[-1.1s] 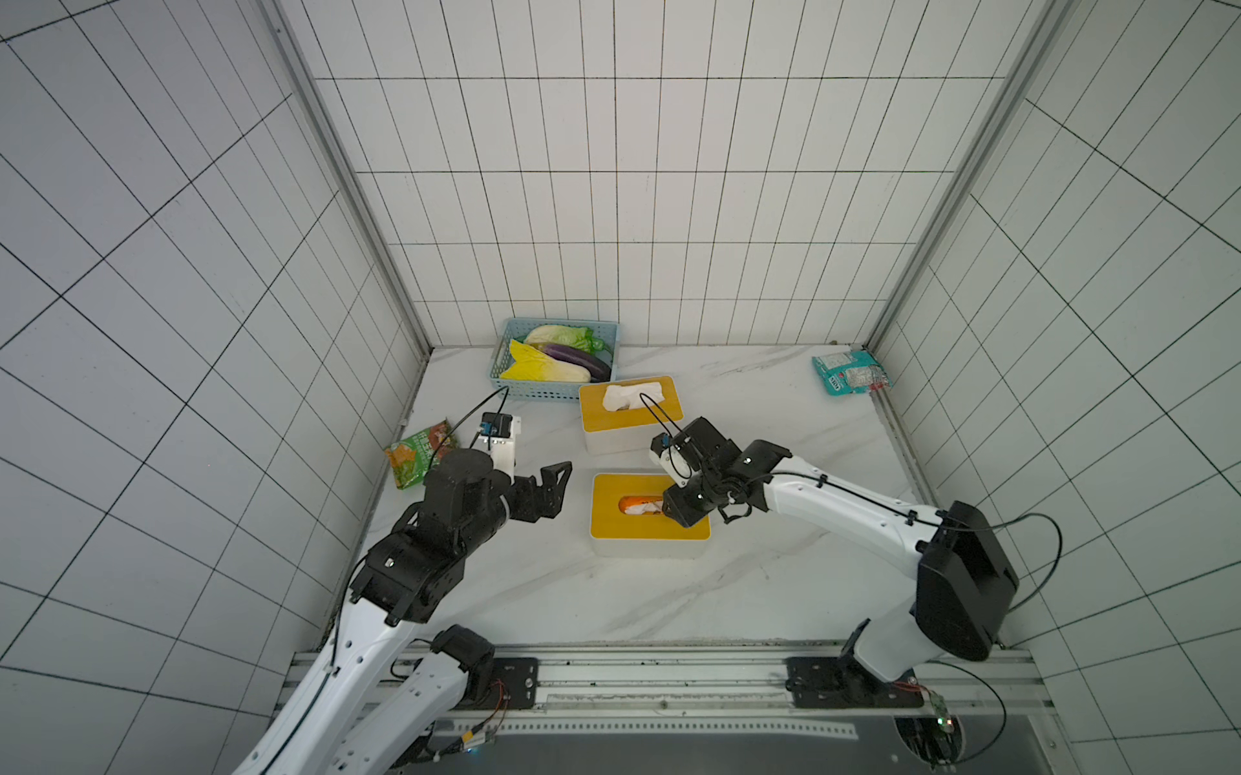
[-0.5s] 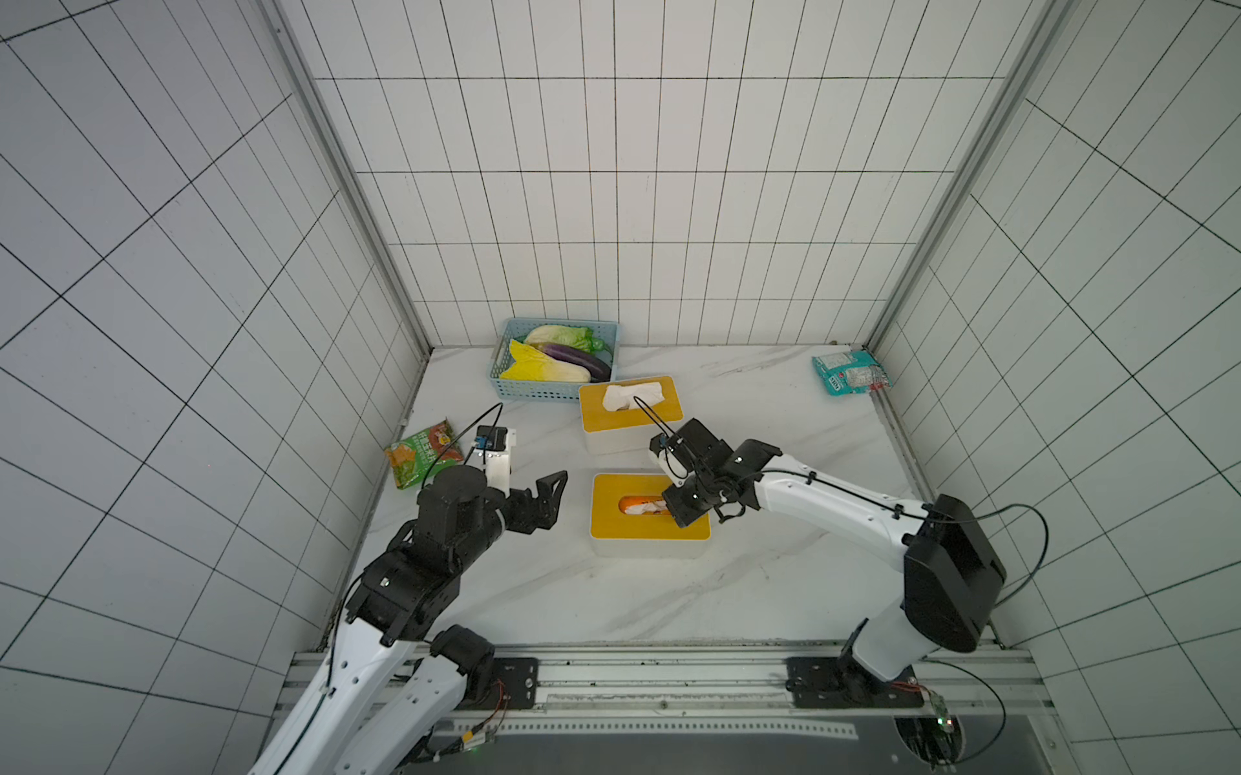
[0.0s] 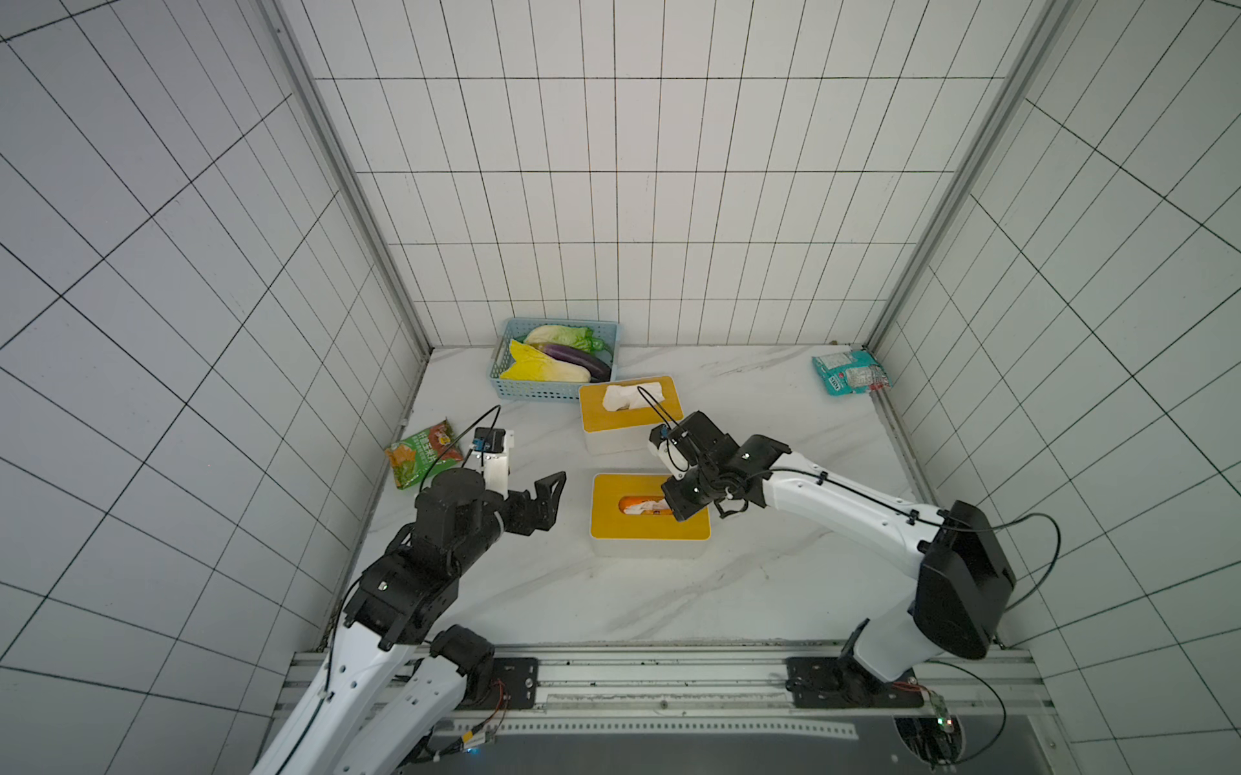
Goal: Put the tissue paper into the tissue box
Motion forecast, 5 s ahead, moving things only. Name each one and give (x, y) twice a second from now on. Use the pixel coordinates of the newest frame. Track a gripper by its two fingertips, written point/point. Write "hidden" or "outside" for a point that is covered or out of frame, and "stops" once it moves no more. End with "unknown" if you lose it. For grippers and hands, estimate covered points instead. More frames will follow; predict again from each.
robot's right gripper: (668, 500)/(669, 499) (670, 488)/(671, 487) (666, 492)/(682, 472) (650, 535)/(653, 506) (648, 522)/(648, 497) (638, 518)/(636, 494) (636, 522)/(635, 505) (637, 518)/(636, 516) (637, 510)/(637, 508) (635, 506)/(635, 504) (640, 518)/(651, 470)

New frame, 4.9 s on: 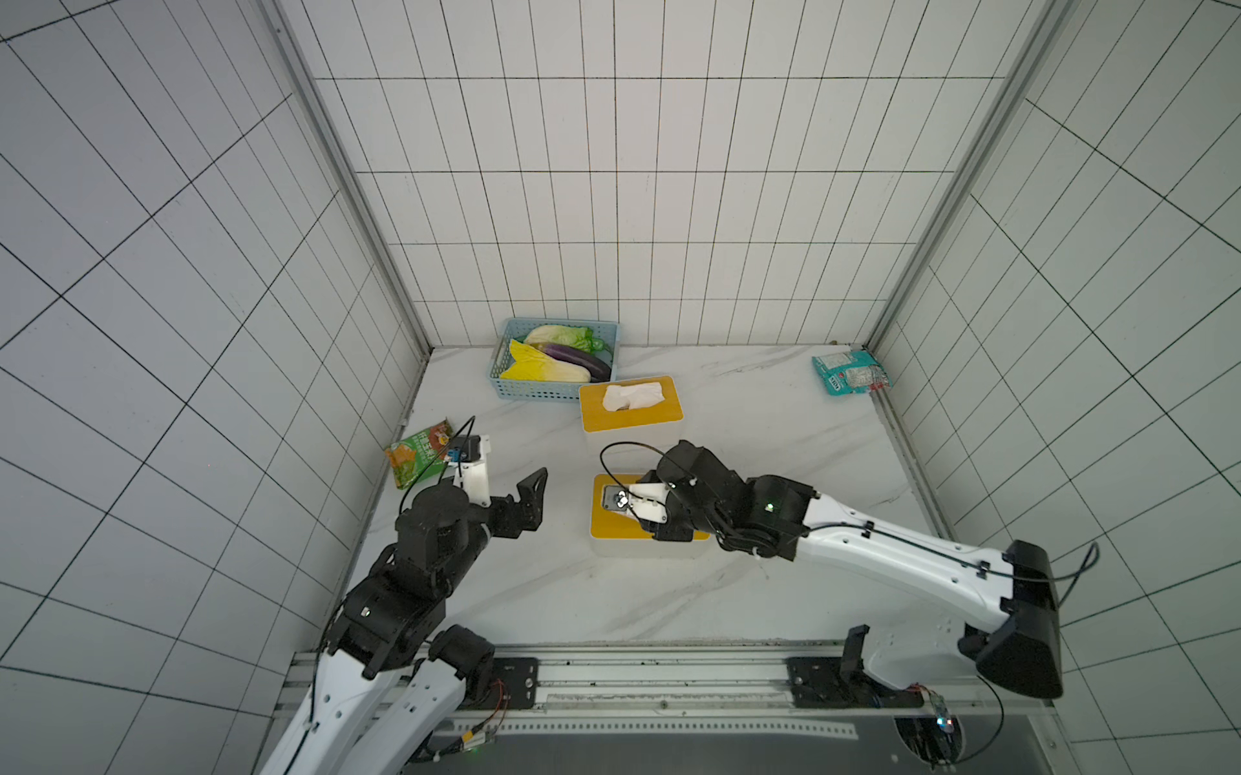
yellow-lidded tissue box: (650, 512) (650, 512) (650, 512) (650, 512) (645, 489) (645, 469) stops
white tissue paper: (654, 512) (654, 512) (654, 512) (650, 512) (648, 486) (649, 463) stops
robot's left gripper: (487, 470)/(542, 473) (524, 490)/(569, 481) (565, 507)/(600, 490) (586, 516)/(613, 493) (585, 496)/(609, 471) (592, 474)/(616, 449) (587, 467)/(611, 442) (524, 436)/(561, 418) (454, 455)/(505, 437) (437, 460)/(485, 441) (453, 441)/(498, 427)
robot's right gripper: (636, 510)/(640, 483) (699, 501)/(737, 467) (706, 508)/(738, 515) (683, 498)/(705, 517) (672, 462)/(693, 484) (676, 427)/(695, 450) (673, 420)/(692, 443) (727, 418)/(761, 427) (830, 431)/(883, 451) (826, 450)/(877, 464) (828, 445)/(877, 460)

